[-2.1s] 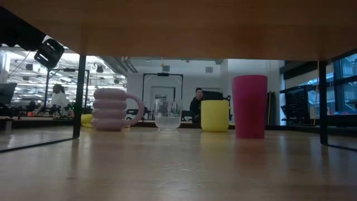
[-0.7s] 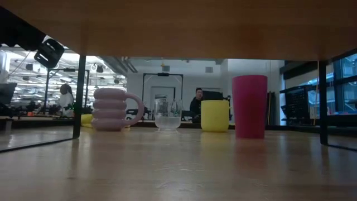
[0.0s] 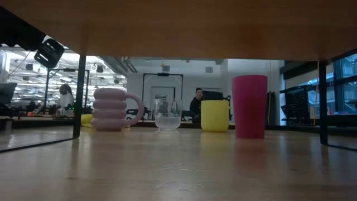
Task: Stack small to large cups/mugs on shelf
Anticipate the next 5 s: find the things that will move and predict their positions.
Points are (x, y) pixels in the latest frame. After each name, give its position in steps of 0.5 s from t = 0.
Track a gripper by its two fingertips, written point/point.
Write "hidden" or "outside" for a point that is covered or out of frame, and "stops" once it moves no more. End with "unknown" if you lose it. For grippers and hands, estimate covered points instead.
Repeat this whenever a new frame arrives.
right gripper: outside outside outside outside outside outside outside outside (251, 75)/(259, 80) (252, 87)/(260, 91) (252, 90)/(257, 93)

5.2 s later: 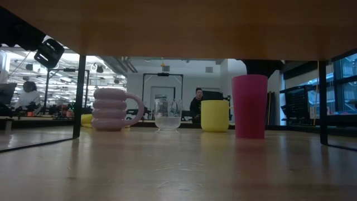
tall magenta cup: (250, 106) (248, 98) (254, 70) (262, 41) hidden hidden hidden hidden hidden hidden hidden
right gripper: (253, 91)/(255, 93) (252, 83)/(254, 84) (253, 74)/(255, 75) outside outside outside outside outside outside outside outside

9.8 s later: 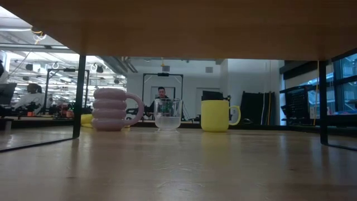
light pink ribbed mug: (114, 109) (114, 109) (114, 109) (114, 109) (114, 109) (113, 104) (112, 98) hidden hidden hidden hidden
left gripper: outside outside (114, 81)/(111, 77) (109, 92)/(107, 90) (110, 98)/(108, 97) (110, 94)/(108, 93) (110, 89)/(108, 88) outside outside outside outside

